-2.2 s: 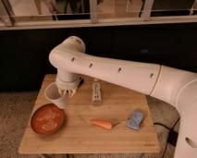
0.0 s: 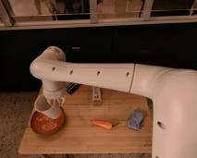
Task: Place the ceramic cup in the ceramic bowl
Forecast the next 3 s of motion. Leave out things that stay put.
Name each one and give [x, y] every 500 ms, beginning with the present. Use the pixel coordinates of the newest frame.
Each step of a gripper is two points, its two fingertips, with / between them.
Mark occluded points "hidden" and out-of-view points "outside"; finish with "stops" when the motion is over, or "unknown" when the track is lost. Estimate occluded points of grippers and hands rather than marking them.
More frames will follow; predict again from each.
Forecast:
white ceramic cup: [48, 107] [48, 108] [45, 107] [38, 109] [37, 112] [42, 113] [46, 114]
robot's right gripper: [59, 108]/[57, 108] [59, 109]/[57, 109] [56, 109]/[54, 109] [49, 110]/[47, 110] [53, 109]/[40, 115] [60, 107]/[37, 118] [62, 107]/[40, 118]

